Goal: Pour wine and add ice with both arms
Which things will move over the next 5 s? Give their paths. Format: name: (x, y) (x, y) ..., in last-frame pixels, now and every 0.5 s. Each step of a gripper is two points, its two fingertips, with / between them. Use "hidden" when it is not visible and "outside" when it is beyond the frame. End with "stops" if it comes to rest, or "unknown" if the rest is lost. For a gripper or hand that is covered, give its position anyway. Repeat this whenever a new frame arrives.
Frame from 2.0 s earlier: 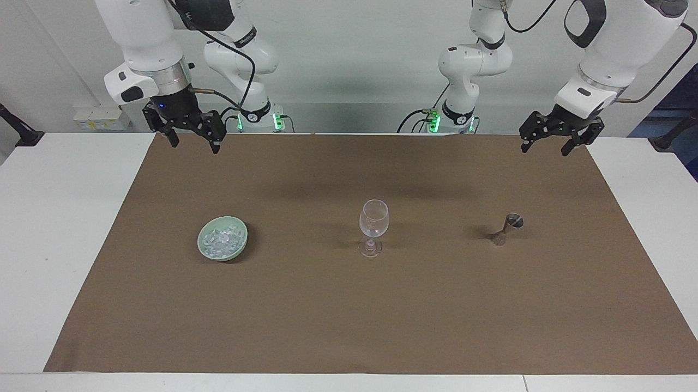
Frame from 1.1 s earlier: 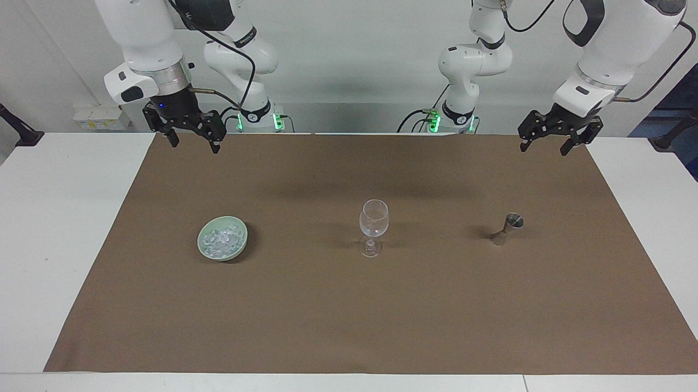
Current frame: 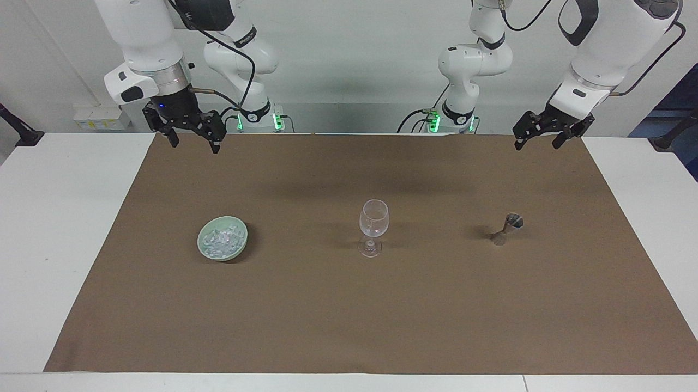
robot's left gripper: (519, 147)/(553, 146) (508, 154)/(529, 141) (515, 157)/(525, 139) (521, 158)/(522, 138) (539, 169)/(531, 145) (551, 177)/(538, 152) (555, 199)/(539, 172) (550, 222)/(534, 194) (545, 234)/(528, 209) (535, 239)/(517, 215) (532, 249)/(511, 226)

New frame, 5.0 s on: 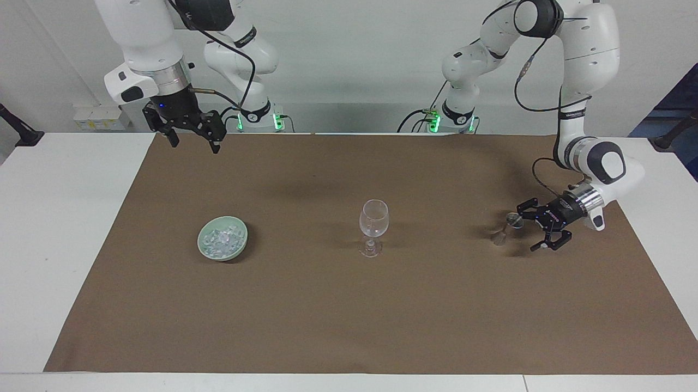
robot's left gripper: (532, 249)/(511, 226) (523, 252)/(503, 229) (519, 252)/(499, 229) (514, 251)/(498, 232) (512, 249)/(497, 231) (509, 247)/(497, 232) (509, 245)/(498, 232) (510, 244)/(501, 233) (508, 241)/(503, 235) (506, 240)/(501, 234) (501, 238)/(496, 232)

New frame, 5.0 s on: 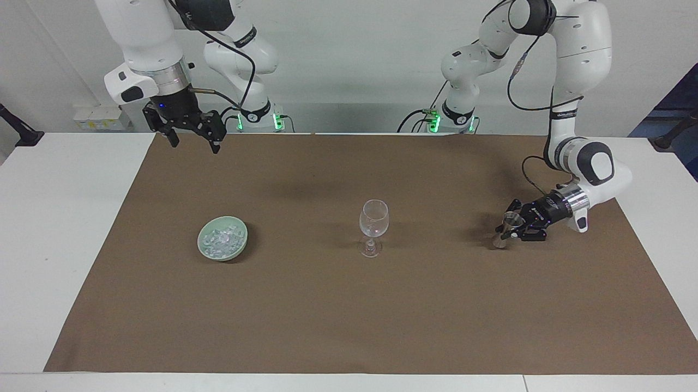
metal jigger: (506, 230) (490, 226) (482, 223) (451, 223) (425, 218) (419, 216) (413, 214) (406, 211) (400, 207) stops
robot's left gripper: (502, 238)/(497, 232) (483, 238)/(479, 231) (475, 234)/(470, 227) (446, 236)/(441, 228) (423, 231)/(418, 224) (416, 229)/(411, 222) (410, 227)/(406, 220) (401, 224)/(398, 217) (399, 219)/(396, 212) stops

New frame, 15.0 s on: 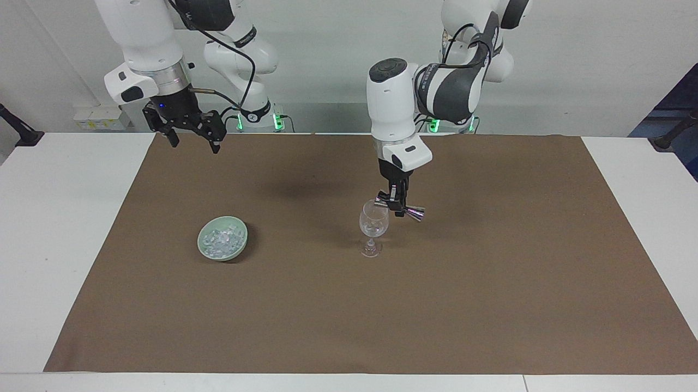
metal jigger: (400, 207) (399, 206) (399, 205) (399, 204) (401, 204) (401, 204) (401, 204) (396, 204) (397, 202) (404, 194) (416, 196)
robot's left gripper: (400, 216)/(402, 210) (399, 215)/(401, 209) (399, 214)/(401, 208) (400, 213)/(402, 208) (402, 213)/(404, 207) (402, 213)/(404, 207) (403, 213)/(405, 207) (397, 213)/(399, 206) (398, 211)/(400, 206) (404, 204)/(405, 197) (424, 208)/(423, 201)

